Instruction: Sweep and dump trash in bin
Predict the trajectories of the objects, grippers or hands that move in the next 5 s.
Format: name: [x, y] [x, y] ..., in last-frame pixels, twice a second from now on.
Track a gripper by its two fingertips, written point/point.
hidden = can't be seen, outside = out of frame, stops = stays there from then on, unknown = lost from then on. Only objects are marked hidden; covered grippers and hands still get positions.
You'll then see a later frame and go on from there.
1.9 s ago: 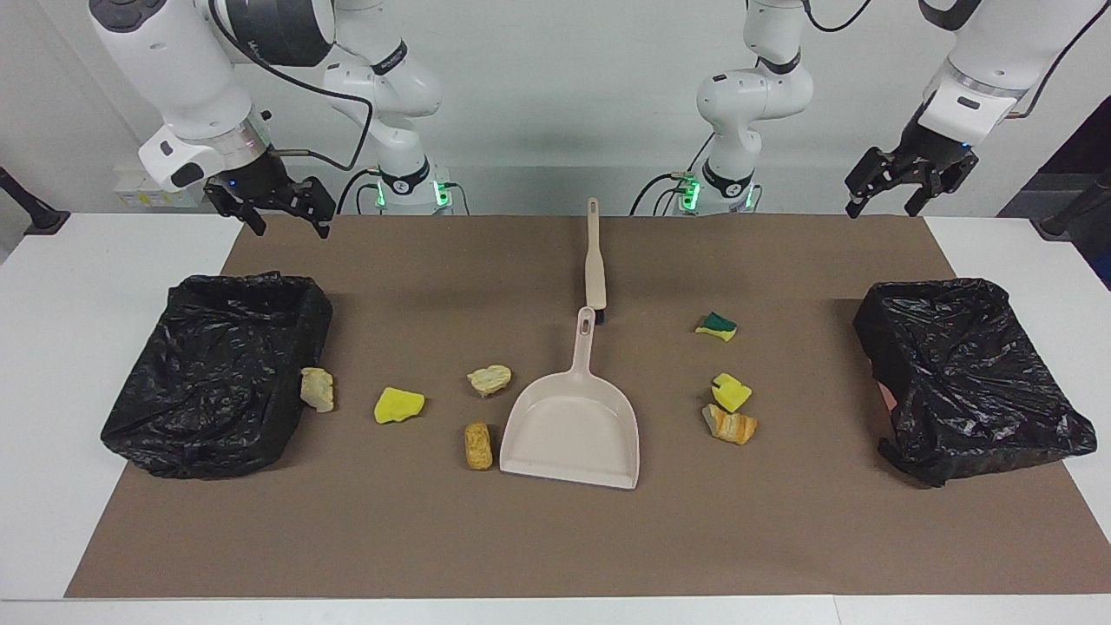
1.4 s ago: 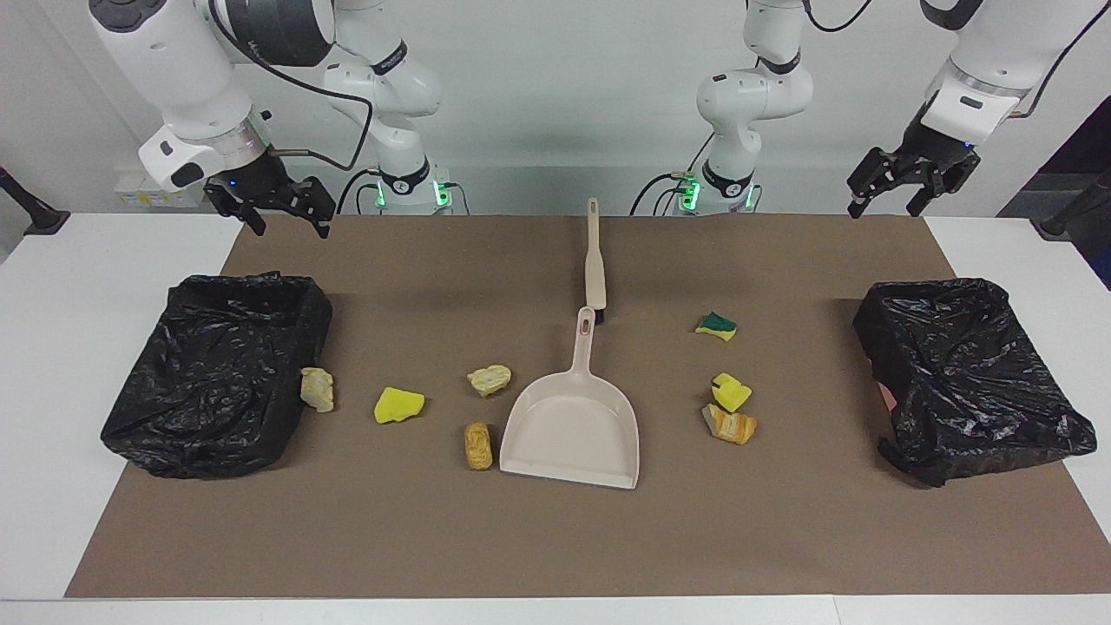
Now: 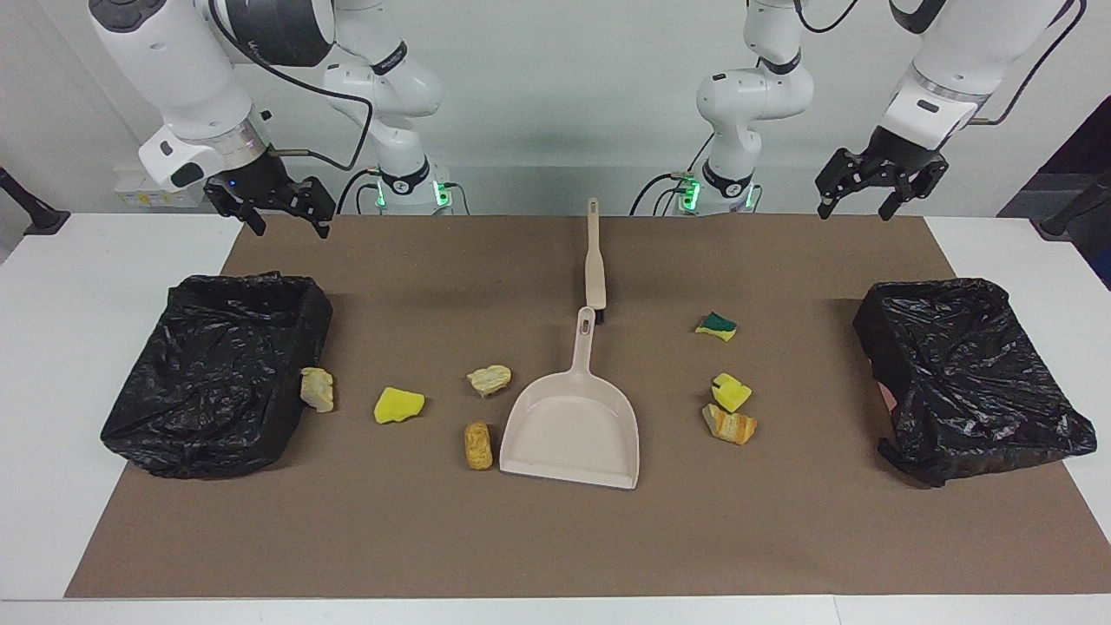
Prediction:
beige hand brush: [595, 266] [595, 266] [595, 266] [595, 266] [595, 266] [595, 266] [599, 267] [602, 269] [675, 279] [755, 316] [793, 341]
robot's left gripper: [827, 215]/[883, 215] [785, 241]/[842, 244] [693, 243]/[746, 249] [610, 227]/[657, 235] [572, 222]/[612, 230] [576, 229]/[615, 237] [586, 234]/[603, 237] [601, 237]/[612, 239] [663, 241]/[676, 242] [744, 275]/[758, 275] [774, 296]/[788, 297]
robot's right gripper: [264, 231]/[323, 234] [264, 231]/[323, 234] [264, 231]/[323, 234] [264, 231]/[323, 234] [264, 231]/[323, 234] [258, 236]/[318, 239] [309, 270]/[369, 266] [382, 300]/[440, 297] [463, 328]/[513, 325] [532, 348]/[575, 350] [560, 356]/[599, 358]

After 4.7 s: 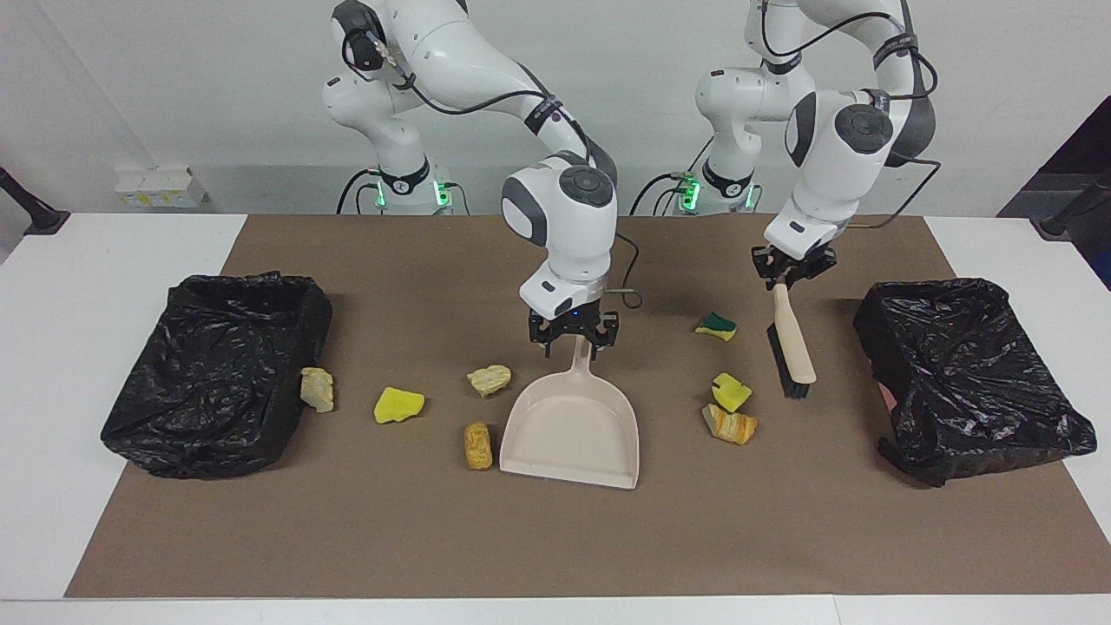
beige dustpan: [571, 420] [572, 419] [578, 413] [583, 404] [578, 401] [561, 393] [553, 380] stops
beige hand brush: [788, 332] [794, 347] [789, 363] [775, 366] [752, 362] [739, 350] [764, 329] [741, 329] [690, 345] [642, 352] [635, 337]
green and yellow sponge piece: [715, 326] [715, 326] [715, 326] [715, 326] [715, 326] [715, 326] [715, 326] [698, 326] [683, 329] stops
notched yellow sponge piece: [731, 391] [731, 391] [731, 391] [731, 391] [719, 391] [693, 387] [686, 385] [686, 385] [671, 395] [626, 423] [611, 420]
orange striped bread piece: [729, 424] [729, 424] [729, 424] [729, 424] [722, 424] [693, 417] [686, 415] [686, 415] [680, 420] [659, 435] [656, 437]
robot's left gripper: [771, 288]/[786, 288] [780, 302]/[794, 302] [779, 320]/[793, 319] [754, 322]/[768, 322] [738, 320]/[751, 320] [709, 305]/[722, 305] [741, 293]/[753, 289] [704, 296]/[715, 291] [666, 305]/[677, 303] [630, 314]/[643, 314] [636, 295]/[649, 298]
robot's right gripper: [549, 355]/[591, 358] [561, 355]/[599, 357] [569, 352]/[586, 353] [573, 337]/[589, 337] [535, 339]/[550, 334] [506, 353]/[515, 341] [494, 359]/[498, 345] stops

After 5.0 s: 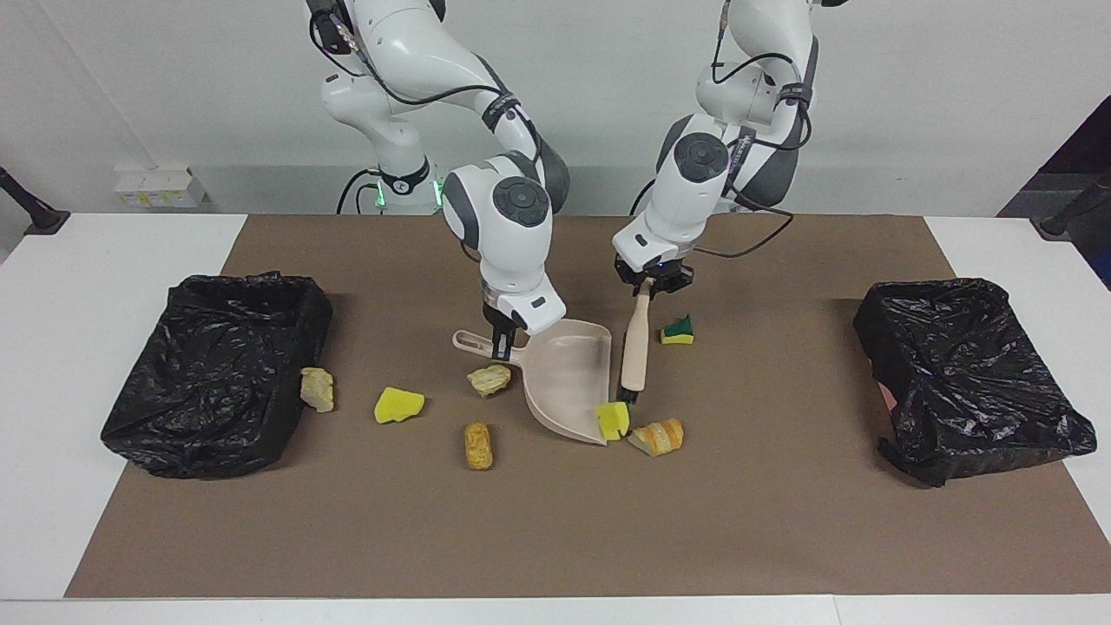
beige hand brush: [635, 337] [707, 390] [682, 388] [657, 379] [653, 348] [693, 303] [703, 290] [676, 303] [632, 318] [623, 324] [643, 329]
green and yellow sponge piece: [677, 330] [677, 330] [677, 330] [677, 330] [677, 330] [677, 330] [677, 330] [665, 341] [618, 353] [601, 358] [607, 363]
notched yellow sponge piece: [611, 420] [638, 417] [625, 410] [606, 401] [565, 376] [564, 365] [564, 363] [566, 363] [561, 368] stops
orange striped bread piece: [656, 437] [656, 437] [640, 433] [619, 424] [579, 393] [578, 379] stops
robot's left gripper: [637, 295]/[650, 298] [714, 343]/[728, 347] [711, 361]/[725, 366] [654, 332]/[666, 337] [640, 298]/[654, 301] [663, 265]/[675, 260] [671, 257]/[681, 250] [649, 268]/[660, 264] [606, 281]/[618, 280] [610, 281]/[623, 282] [631, 289]/[643, 289]

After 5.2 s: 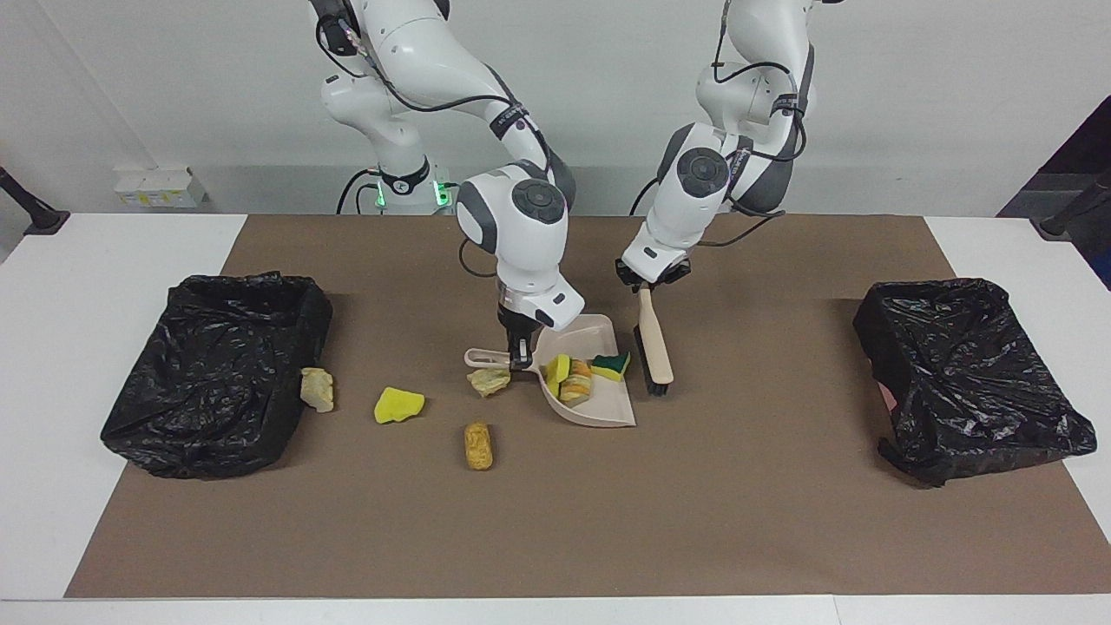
beige dustpan: [573, 368] [560, 377] [538, 378] [471, 360] [378, 344] [266, 328] [156, 336] [132, 355] [125, 341] [116, 322] [180, 336]
beige hand brush: [651, 332] [680, 309] [643, 277] [597, 274] [597, 280] stops
green and yellow sponge piece: [609, 366] [601, 375] [583, 376] [517, 356] [426, 337] [315, 322] [215, 334] [205, 364] [234, 367] stops
notched yellow sponge piece: [557, 371] [544, 379] [519, 379] [451, 364] [357, 350] [242, 331] [140, 336] [130, 359] [176, 378] [169, 385] [158, 386]
orange striped bread piece: [576, 384] [564, 391] [538, 392] [472, 376] [383, 363] [266, 345] [163, 351] [148, 376] [191, 405] [198, 417] [198, 417]
robot's left gripper: [636, 290]/[648, 290] [666, 263]/[680, 261] [623, 237]/[636, 236] [577, 240]/[589, 239] [581, 245]/[592, 244] [580, 251]/[592, 250] [583, 259]/[604, 257] [610, 281]/[653, 273] [680, 278]/[729, 275] [747, 256]/[799, 253] [818, 233]/[874, 235]
robot's right gripper: [514, 371]/[513, 357] [501, 375]/[501, 362] [469, 372]/[471, 357] [396, 360]/[400, 345] [301, 352]/[305, 336] [178, 326]/[185, 310] [57, 313]/[67, 298] [36, 307]/[52, 293] [45, 290]/[62, 276] [1, 255]/[17, 240] [90, 283]/[103, 268]

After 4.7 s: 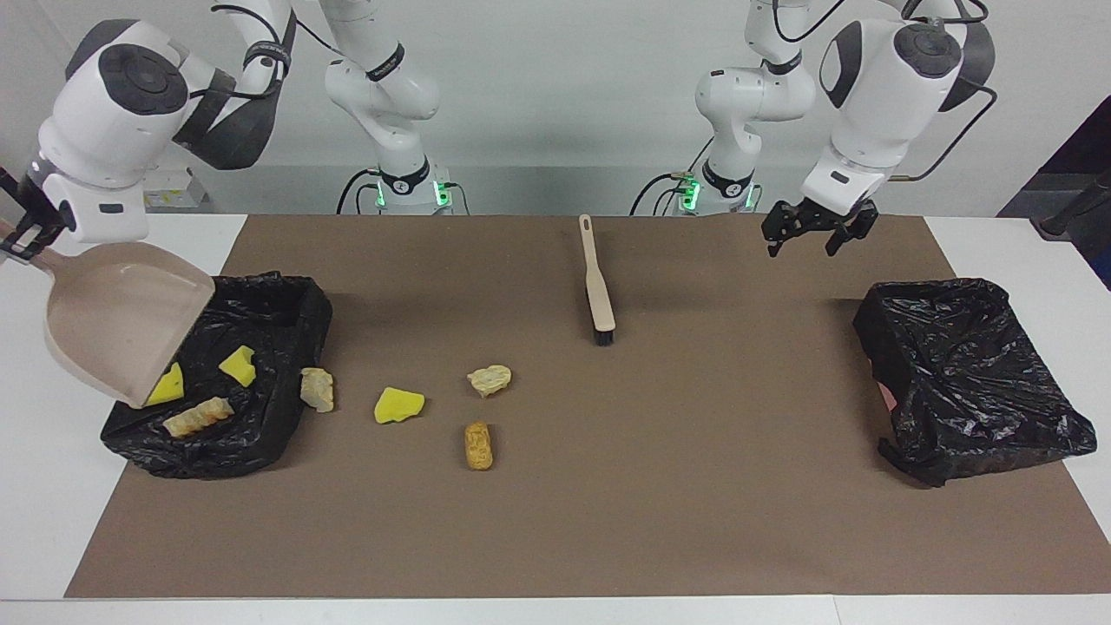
beige dustpan: [118, 314] [223, 352] [329, 390] [417, 426] [488, 437] [547, 452] [570, 461] stops
robot's left gripper: [777, 252]/[831, 251] [831, 223]/[889, 224] [844, 218]/[904, 220] [842, 216]/[904, 219] [848, 211]/[908, 213] [845, 211]/[905, 213] [847, 212]/[907, 213] [847, 211]/[907, 213] [847, 211]/[907, 213] [847, 211]/[907, 212] [817, 245]/[881, 250]
robot's right gripper: [21, 259]/[36, 243] [138, 301]/[150, 286] [260, 349]/[273, 335] [363, 366]/[379, 357] [451, 363]/[469, 359] [545, 374]/[561, 373] [553, 391]/[572, 390] [543, 366]/[594, 362] [556, 303]/[604, 298] [564, 259]/[606, 254] [569, 254]/[601, 249]

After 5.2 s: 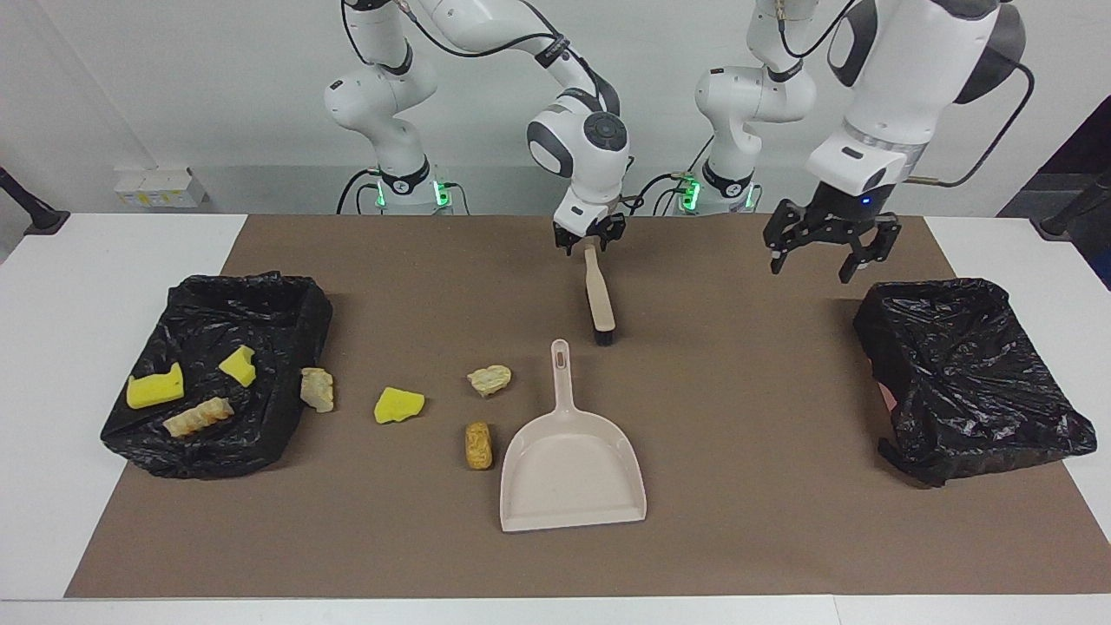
beige dustpan: [571, 462] [571, 462] [571, 462] [571, 462] [571, 462] [572, 461] [584, 457] [606, 416] [618, 374] [610, 362] [595, 358]
beige hand brush: [597, 286] [597, 286] [584, 281] [533, 277] [461, 285] [373, 327] [323, 352] [343, 373] [397, 371] [365, 365] [333, 359]
pale bread chunk: [316, 389] [316, 389] [316, 389] [316, 389] [316, 389] [316, 389] [316, 389] [319, 386] [356, 382] stops
flat yellow sponge piece: [399, 404] [399, 404] [399, 404] [399, 404] [399, 404] [399, 404] [399, 404] [403, 404] [427, 401] stops
robot's left gripper: [774, 272]/[837, 280] [678, 340]/[736, 345] [612, 386]/[668, 394] [555, 377]/[607, 386] [543, 384]/[592, 392] [562, 385]/[583, 388] [608, 384]/[624, 390] [665, 358]/[676, 371] [678, 334]/[686, 348] [668, 321]/[677, 333] [650, 316]/[659, 328]
robot's right gripper: [569, 254]/[600, 250] [573, 253]/[599, 249] [580, 252]/[591, 250] [530, 214]/[542, 214] [465, 241]/[477, 244] [375, 281]/[389, 284] [327, 304]/[340, 308] [347, 328]/[360, 331] [403, 321]/[416, 324] [374, 314]/[388, 317] [348, 315]/[361, 319]

